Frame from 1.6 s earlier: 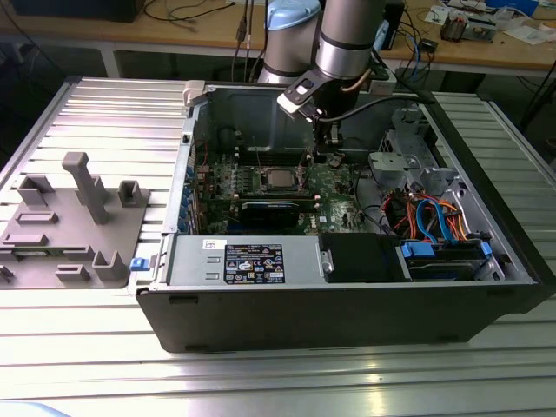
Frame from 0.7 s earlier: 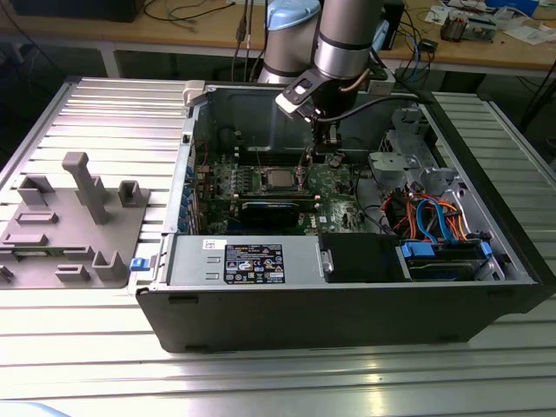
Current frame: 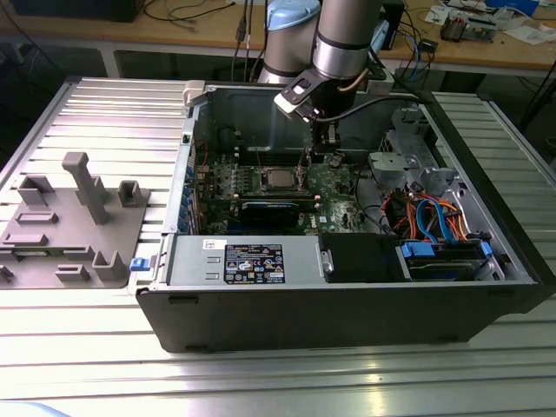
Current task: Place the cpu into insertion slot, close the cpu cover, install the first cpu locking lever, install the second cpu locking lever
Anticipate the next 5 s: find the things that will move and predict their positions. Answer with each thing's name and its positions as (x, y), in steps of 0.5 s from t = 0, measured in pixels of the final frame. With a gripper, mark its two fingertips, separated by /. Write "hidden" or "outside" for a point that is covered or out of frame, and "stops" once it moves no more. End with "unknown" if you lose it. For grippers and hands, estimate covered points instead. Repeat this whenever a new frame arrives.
metal CPU cover: (301, 169) (301, 169) (301, 169) (301, 169) (300, 169) (299, 169) (290, 171) (281, 177) stops

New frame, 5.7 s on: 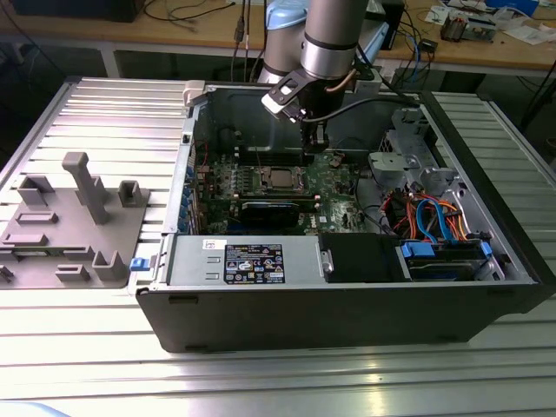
black robot gripper: (308, 163)/(308, 161) (302, 164)/(302, 162) (297, 165)/(297, 163) (292, 166)/(292, 164) (287, 167)/(287, 165) (280, 170)/(280, 168) (274, 174)/(274, 171) (272, 177)/(272, 174) (270, 180)/(270, 177) stops

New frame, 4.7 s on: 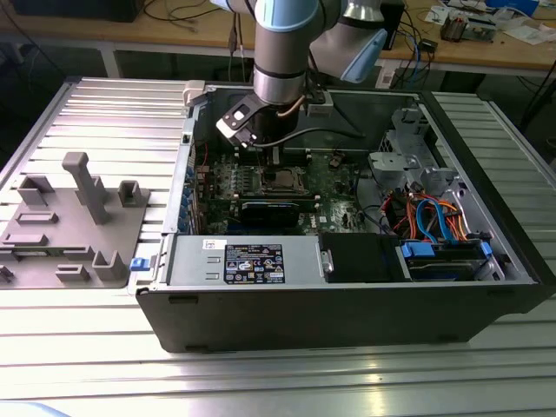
black robot gripper: (269, 182)/(269, 179) (271, 180)/(271, 178) (274, 180)/(274, 177) (278, 180)/(278, 177) (281, 180)/(281, 177) (281, 179)/(281, 176) (281, 178)/(281, 176) (281, 173)/(281, 170) (282, 164)/(282, 162) (282, 158)/(282, 155) (283, 156)/(283, 153)

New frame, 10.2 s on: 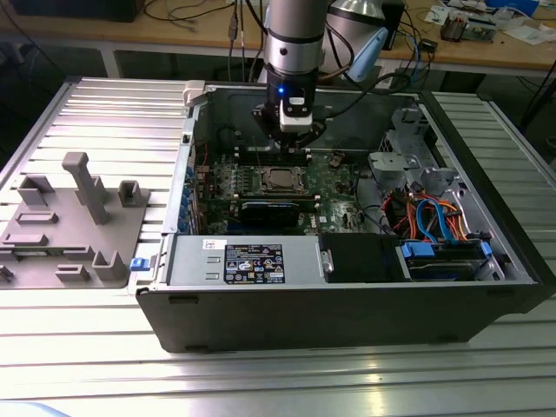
black robot gripper: (287, 154)/(283, 153) (287, 154)/(283, 153) (287, 154)/(284, 153) (288, 154)/(284, 154) (288, 154)/(284, 154) (288, 153)/(284, 154) (288, 153)/(284, 154) (286, 153)/(283, 154) (283, 153)/(279, 154) (277, 153)/(274, 154) (272, 153)/(268, 154)

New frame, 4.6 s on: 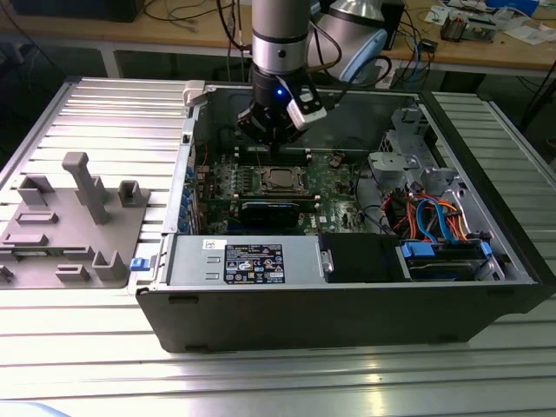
black robot gripper: (276, 153)/(273, 154) (271, 153)/(267, 154) (265, 153)/(261, 154) (259, 153)/(256, 154) (253, 153)/(250, 154) (250, 152)/(246, 153) (248, 151)/(245, 151) (248, 149)/(244, 150) (248, 147)/(245, 148) (251, 147)/(247, 148) (253, 148)/(250, 149)

